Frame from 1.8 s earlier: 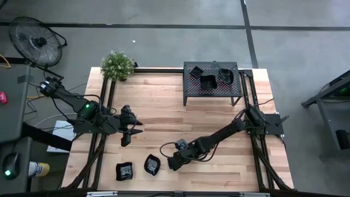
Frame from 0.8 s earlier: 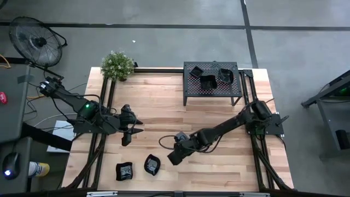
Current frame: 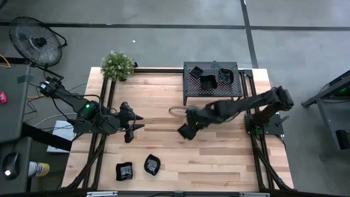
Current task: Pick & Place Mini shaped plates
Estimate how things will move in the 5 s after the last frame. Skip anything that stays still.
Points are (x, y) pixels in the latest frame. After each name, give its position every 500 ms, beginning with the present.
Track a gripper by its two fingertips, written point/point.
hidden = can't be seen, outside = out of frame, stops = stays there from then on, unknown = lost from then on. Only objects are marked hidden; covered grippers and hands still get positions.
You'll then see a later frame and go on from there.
small black square plate: (185, 131) (195, 94) (195, 71) (197, 64) (196, 63) (198, 68) (198, 70) (198, 70) stops
robot's left gripper: (143, 119)/(145, 125) (143, 107)/(146, 113) (145, 99)/(148, 104) (150, 89)/(152, 95) (150, 82)/(152, 87) (149, 80)/(151, 86) (149, 80)/(151, 86) (148, 81)/(151, 86) (148, 81)/(151, 86) (147, 82)/(150, 88) (147, 86)/(150, 91)
robot's right gripper: (188, 128)/(188, 128) (200, 90)/(200, 90) (200, 68)/(200, 68) (201, 62)/(201, 62) (201, 63)/(201, 63) (203, 69)/(203, 69) (203, 71)/(203, 71) (201, 71)/(201, 71) (200, 70)/(201, 71) (199, 65)/(201, 66) (205, 60)/(207, 60)

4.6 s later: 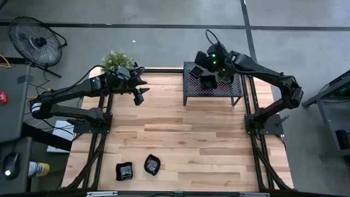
black leaf-shaped plate: (152, 165) (152, 165) (152, 165) (152, 165) (152, 165) (152, 165) (153, 166) (157, 170) (160, 174) (162, 176) (162, 176)
robot's left gripper: (147, 83)/(149, 88) (147, 88)/(149, 93) (146, 102)/(147, 106) (147, 118)/(149, 122) (146, 133)/(149, 138) (147, 149)/(151, 152) (145, 156)/(149, 159) (147, 157)/(151, 160) (153, 160)/(155, 164) (158, 159)/(160, 166) (160, 161)/(162, 168)
robot's right gripper: (200, 63)/(202, 64) (206, 60)/(208, 60) (210, 74)/(211, 73) (213, 85)/(215, 83) (219, 94)/(220, 91) (219, 96)/(220, 93) (219, 96)/(220, 93) (219, 96)/(220, 93) (220, 98)/(221, 94) stops

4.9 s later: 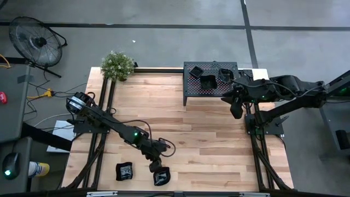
black leaf-shaped plate: (162, 176) (162, 176) (162, 176) (162, 176) (162, 176) (162, 176) (162, 176) (162, 176) (162, 172) (162, 167) (174, 142)
robot's left gripper: (160, 161)/(162, 167) (160, 157)/(161, 165) (159, 159)/(160, 167) (158, 158)/(159, 166) (160, 162)/(161, 170) (160, 163)/(160, 171) (158, 166)/(158, 174) (160, 167)/(159, 173) (161, 167)/(161, 168) (162, 162)/(162, 162) (172, 131)/(172, 131)

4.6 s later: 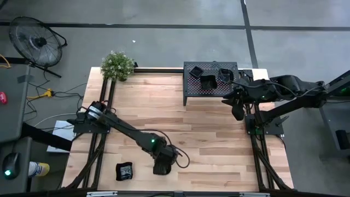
black leaf-shaped plate: (162, 166) (177, 136) (192, 105) (201, 87) (201, 87) (202, 86) (203, 87) (205, 85) (207, 81) (209, 77) (215, 73)
robot's left gripper: (163, 159)/(163, 159) (175, 123)/(175, 123) (184, 89)/(184, 89) (195, 81)/(195, 81) (194, 81)/(194, 81) (195, 81)/(195, 81) (196, 83)/(196, 83) (198, 84)/(201, 90) (194, 78)/(198, 85) (179, 76)/(184, 83) (173, 79)/(177, 85)
robot's right gripper: (222, 102)/(223, 99) (223, 97)/(224, 94) (222, 88)/(224, 85) (210, 90)/(211, 86) (209, 89)/(211, 85) (208, 87)/(209, 85) (209, 85)/(209, 85) (208, 86)/(208, 86) (210, 81)/(210, 81) (216, 75)/(216, 75) (221, 68)/(221, 68)

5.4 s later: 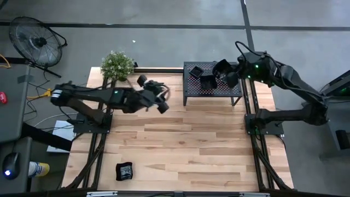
black leaf-shaped plate: (221, 68) (221, 69) (223, 70) (225, 69) (226, 70) (227, 73) (227, 73) (227, 73) (227, 74) stops
robot's left gripper: (164, 83)/(169, 89) (153, 78)/(156, 83) (148, 75)/(149, 82) (147, 79)/(147, 85) (147, 84)/(146, 90) stops
robot's right gripper: (228, 67)/(228, 67) (228, 65)/(228, 65) (232, 64)/(232, 64) (231, 60)/(231, 60) (229, 67)/(229, 67) (232, 68)/(232, 68) (231, 68)/(231, 68) (230, 68)/(230, 68) (231, 71)/(231, 71) (230, 71)/(230, 70) (230, 71)/(232, 68)

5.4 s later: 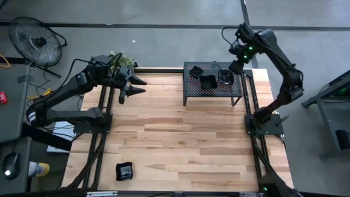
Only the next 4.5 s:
robot's left gripper: (146, 84)/(145, 90) (143, 89)/(143, 94) (137, 109)/(137, 114) (129, 133)/(129, 138) (124, 154)/(124, 160) (126, 159)/(126, 165) (127, 160)/(127, 167) (126, 162)/(126, 164) (127, 164)/(127, 164) (133, 157)/(133, 157)
robot's right gripper: (233, 69)/(236, 64) (238, 68)/(242, 63) (237, 72)/(239, 67) (234, 76)/(236, 70) (232, 79)/(234, 73) (232, 79)/(234, 73) (232, 80)/(233, 73) (232, 80)/(233, 74) (235, 80)/(236, 73) (238, 78)/(240, 72)

